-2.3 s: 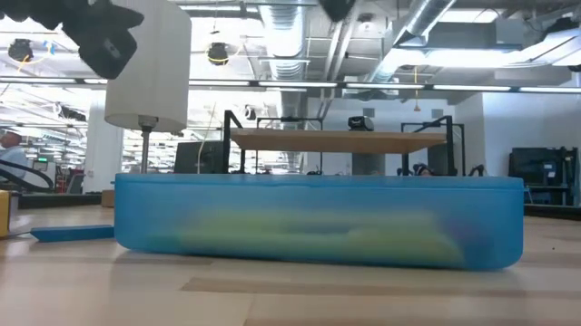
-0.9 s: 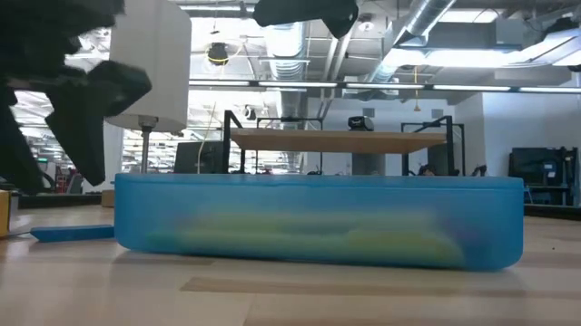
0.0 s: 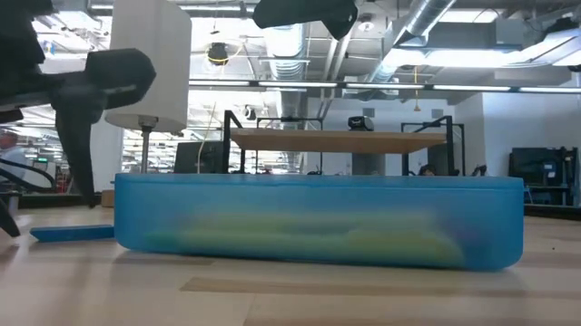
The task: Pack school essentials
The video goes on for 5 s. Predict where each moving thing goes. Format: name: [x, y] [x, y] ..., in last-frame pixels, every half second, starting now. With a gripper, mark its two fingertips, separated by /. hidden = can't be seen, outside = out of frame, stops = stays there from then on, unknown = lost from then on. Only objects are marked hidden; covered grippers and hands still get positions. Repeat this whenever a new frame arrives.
blue marker: [76, 233] [76, 233] [84, 233] [88, 233] [121, 206] [160, 172] [200, 139] hidden hidden hidden hidden
robot's left gripper: [87, 204]/[19, 229] [98, 218]/[33, 243] [81, 242]/[47, 256] [64, 240]/[63, 240] [72, 201]/[72, 202] [83, 146]/[83, 146] [160, 101]/[160, 101] [212, 155]/[193, 164] [169, 118]/[131, 131] [48, 68]/[24, 65] outside
robot's right gripper: [259, 19]/[259, 22] [259, 19]/[259, 22] [259, 20]/[259, 22] [258, 19]/[259, 22] [258, 19]/[259, 22] [259, 20]/[259, 23] [266, 15]/[266, 18] [278, 2]/[278, 6] [274, 6]/[274, 10] outside outside

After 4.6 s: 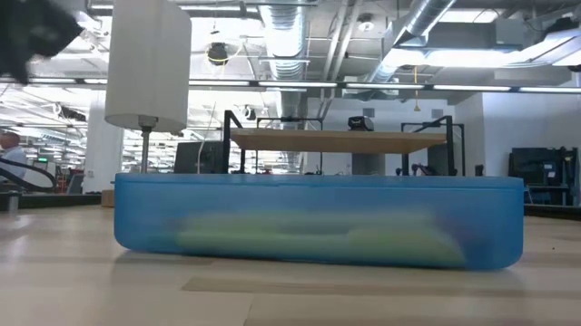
green and yellow crayon box: hidden hidden hidden hidden [11, 217] [12, 220] [7, 223] [7, 224] [10, 217] [31, 183] [55, 144]
robot's left gripper: [20, 81]/outside outside outside outside outside outside outside outside outside outside outside
robot's right gripper: outside outside [85, 24]/[88, 28] [128, 82]/[129, 83] [121, 73]/[121, 73] [34, 142]/[35, 143] outside [1, 206]/[5, 206] outside/[4, 195] [8, 120]/[12, 122] [79, 103]/[82, 105]

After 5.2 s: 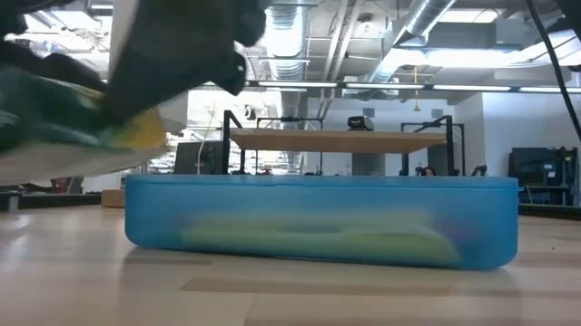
green and yellow crayon box: [65, 129] [113, 107] [185, 118] [228, 147] [230, 167] [231, 178] [231, 178] [231, 178] [229, 178] [222, 178] [223, 179]
translucent blue pencil case with hinged lid: [322, 220] [325, 220] [325, 220] [325, 220] [325, 220] [325, 220] [325, 220] [324, 220] [318, 219] [308, 218] [309, 215]
robot's left gripper: [8, 148]/[8, 148] [105, 109]/[105, 109] [179, 106]/[179, 106] [210, 120]/[210, 120] [207, 155]/[207, 155] [203, 142]/[203, 142] [203, 81]/[203, 81] [203, 148]/[203, 148] [216, 197]/[216, 197] [222, 206]/[222, 206] [223, 200]/[223, 200]
robot's right gripper: [112, 114]/[114, 116] [192, 124]/[192, 124] [254, 125]/[255, 125] [290, 164]/[290, 164] [313, 171]/[313, 171] [332, 126]/[332, 126] [426, 130]/[426, 131] [432, 203]/[433, 203] [413, 220]/[414, 220] [401, 210]/[401, 211] [390, 191]/[391, 191]

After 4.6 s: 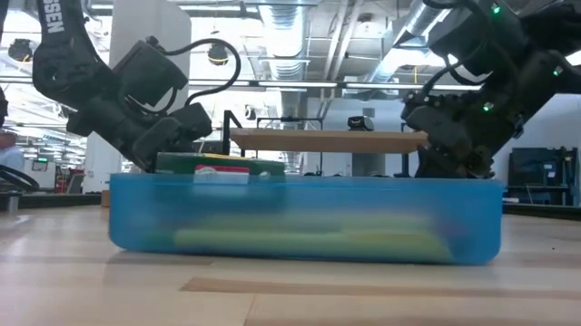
green and yellow crayon box: [221, 177] [224, 179] [218, 180] [200, 179] [192, 180] [194, 182] [197, 183] [186, 183] [173, 183] [170, 182] [168, 182]
translucent blue pencil case with hinged lid: [306, 218] [310, 215] [298, 199] [291, 191] [280, 181] [269, 170] [271, 165] [258, 163] [241, 171] [232, 194] [224, 212]
robot's left gripper: [222, 206]/[222, 206] [224, 195]/[224, 195] [221, 158]/[221, 158] [211, 142]/[211, 142] [209, 125]/[209, 125] [207, 114]/[207, 114] [201, 106]/[201, 106] [196, 111]/[196, 111] [198, 111]/[198, 111] [192, 103]/[192, 103] [168, 160]/[168, 160]
robot's right gripper: [398, 208]/[398, 208] [390, 186]/[390, 186] [387, 158]/[388, 159] [383, 139]/[384, 139] [385, 135]/[386, 135] [380, 128]/[380, 129] [374, 120]/[375, 120] [369, 109]/[369, 109] [366, 101]/[366, 101] [368, 113]/[368, 113] [380, 155]/[380, 155]

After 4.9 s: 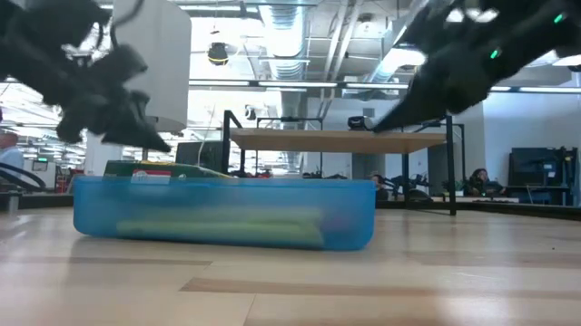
translucent blue pencil case with hinged lid: [224, 212] [224, 212] [224, 212] [224, 212] [226, 208] [232, 187] [234, 161] [231, 176] [229, 191] [228, 199] [232, 202]
robot's left gripper: [169, 151]/[169, 151] [172, 189]/[172, 189] [196, 216]/[196, 216] [205, 214]/[205, 214] [208, 205]/[208, 205] [213, 154]/[213, 154] [174, 94]/[174, 94] [110, 69]/[110, 69] [95, 107]/[95, 107] [83, 140]/[83, 140] [71, 124]/[71, 124]
robot's right gripper: [372, 129]/[372, 129] [381, 216]/[382, 216] [373, 221]/[374, 221] [365, 217]/[365, 217] [352, 200]/[352, 201] [341, 150]/[342, 150] [324, 93]/[324, 95] [274, 102]/[275, 105] [263, 123]/[263, 126] [286, 170]/[287, 172] [292, 163]/[293, 165]

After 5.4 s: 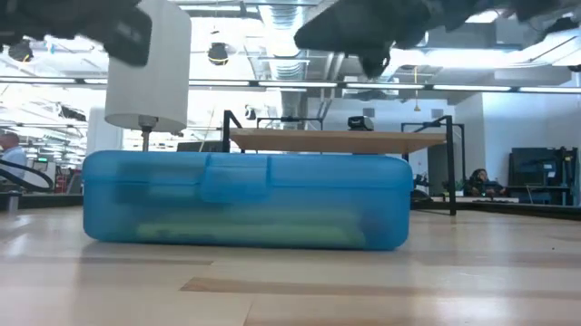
robot's left gripper: outside outside outside [127, 25]/[127, 25] [128, 55]/[128, 55] [113, 32]/[113, 32] [112, 34]/[112, 34] [108, 44]/[108, 44] [117, 53]/[117, 53] stops
robot's right gripper: [296, 40]/[296, 42] [338, 24]/[338, 26] outside [437, 17]/[437, 18] [451, 46]/[450, 47] [440, 68]/[439, 69] [454, 28]/[453, 29] [463, 59]/[462, 60] [457, 99]/[456, 99] stops

